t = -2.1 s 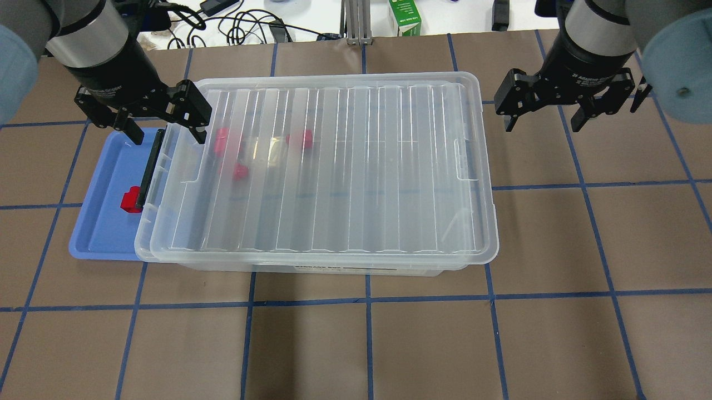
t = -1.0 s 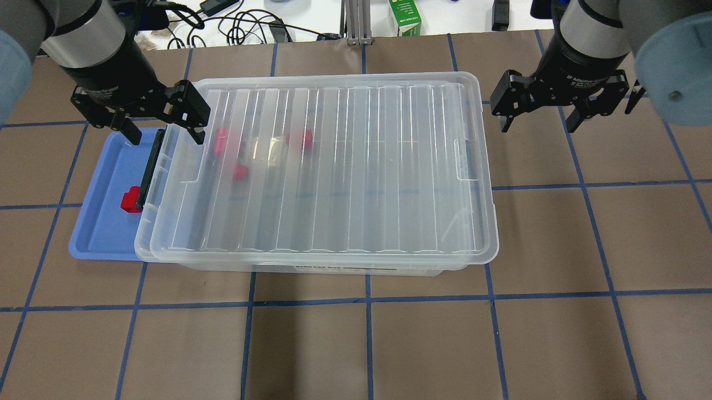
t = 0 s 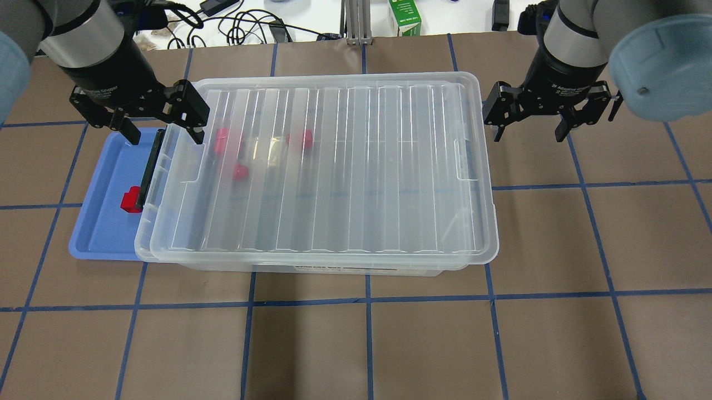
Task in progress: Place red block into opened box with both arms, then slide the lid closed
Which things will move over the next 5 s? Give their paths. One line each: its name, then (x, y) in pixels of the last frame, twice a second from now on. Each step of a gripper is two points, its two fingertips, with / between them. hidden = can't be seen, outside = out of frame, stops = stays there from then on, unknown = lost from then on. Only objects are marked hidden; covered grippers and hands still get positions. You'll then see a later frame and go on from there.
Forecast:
clear plastic lid: (327, 168) (327, 168) (327, 168) (327, 168) (328, 168) (334, 167) (344, 167) (358, 166) (372, 166) (388, 166) (404, 166)
robot's right gripper: (499, 136)/(557, 136) (488, 139)/(541, 139) (476, 140)/(525, 140) (473, 146)/(520, 147) (474, 149)/(521, 150) (477, 149)/(524, 149) (488, 147)/(535, 146) (508, 145)/(555, 143) (518, 144)/(566, 139) (536, 141)/(584, 137) (551, 141)/(599, 135)

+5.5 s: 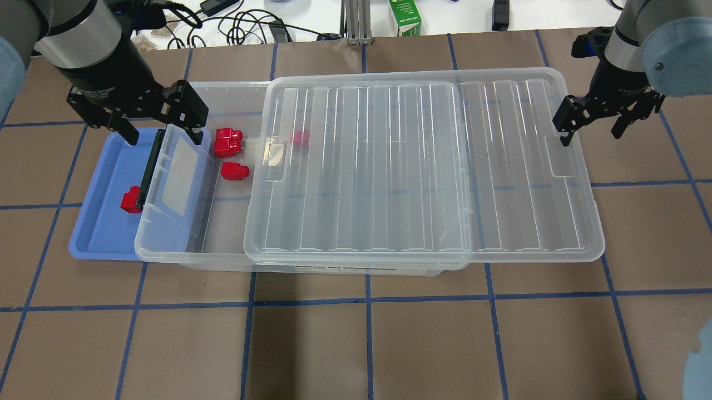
red block: (132, 200) (132, 200) (132, 200) (132, 200) (132, 200) (132, 200) (132, 200) (129, 194) (115, 172) (91, 137) (136, 150)
robot's left gripper: (139, 140)/(198, 139) (138, 141)/(197, 140) (89, 143)/(144, 144) (38, 176)/(82, 176) (68, 186)/(103, 190) (97, 192)/(129, 193) (115, 204)/(142, 202) (125, 207)/(141, 206) (111, 180)/(123, 181) (78, 146)/(93, 147) (166, 146)/(183, 147)
robot's right gripper: (567, 141)/(615, 134) (572, 142)/(620, 133) (573, 139)/(621, 131) (575, 124)/(630, 119) (541, 119)/(600, 118) (521, 127)/(581, 126) (523, 127)/(584, 127) (525, 130)/(588, 129) stops

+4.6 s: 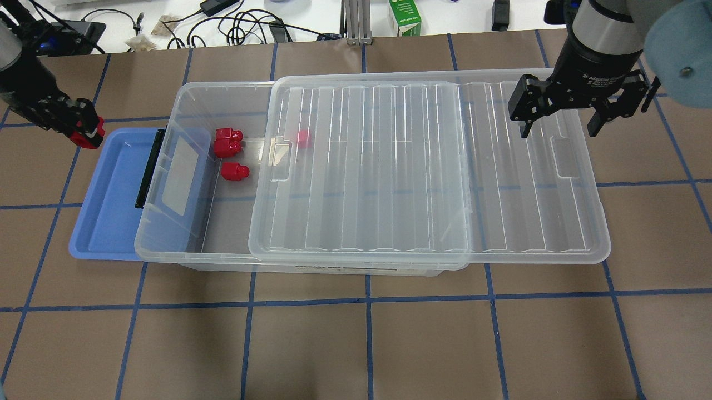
red block: (88, 132) (144, 153) (200, 173) (218, 188) (226, 198) (235, 208) stops
robot's left gripper: (86, 143)/(101, 144) (176, 151)/(193, 152) (205, 181)/(220, 182) (215, 197)/(230, 196) (221, 207)/(236, 206) (224, 212)/(239, 211) (203, 194)/(242, 193) (178, 158)/(224, 157) (163, 114)/(217, 115) (158, 118)/(214, 119) (158, 121)/(214, 122)
robot's right gripper: (527, 132)/(589, 131) (527, 132)/(590, 131) (527, 132)/(590, 131) (527, 133)/(590, 132) (527, 133)/(590, 132) (527, 133)/(590, 132) (528, 133)/(590, 132) (528, 133)/(591, 131) (536, 131)/(599, 128) (576, 127)/(637, 126) (598, 131)/(655, 131)

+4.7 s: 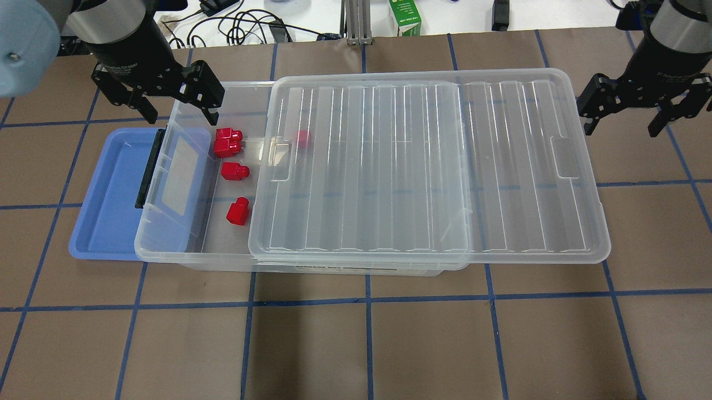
clear plastic lid: (428, 167) (428, 167) (428, 167) (428, 166) (422, 166) (399, 166) (378, 166) (357, 166) (340, 168) (330, 168) (327, 168)
robot's right gripper: (590, 129)/(650, 130) (603, 136)/(659, 136) (600, 153)/(653, 153) (594, 159)/(645, 159) (585, 155)/(636, 155) (561, 151)/(610, 147) (541, 148)/(589, 142) (519, 149)/(566, 140) (504, 151)/(550, 140) (494, 151)/(539, 140) (493, 144)/(539, 133)

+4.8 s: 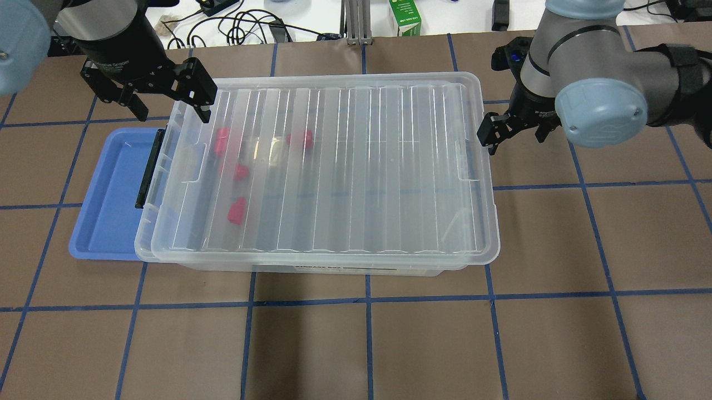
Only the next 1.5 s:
robot's right gripper: (493, 149)/(538, 138) (498, 129)/(546, 120) (469, 125)/(524, 124) (480, 121)/(538, 121)

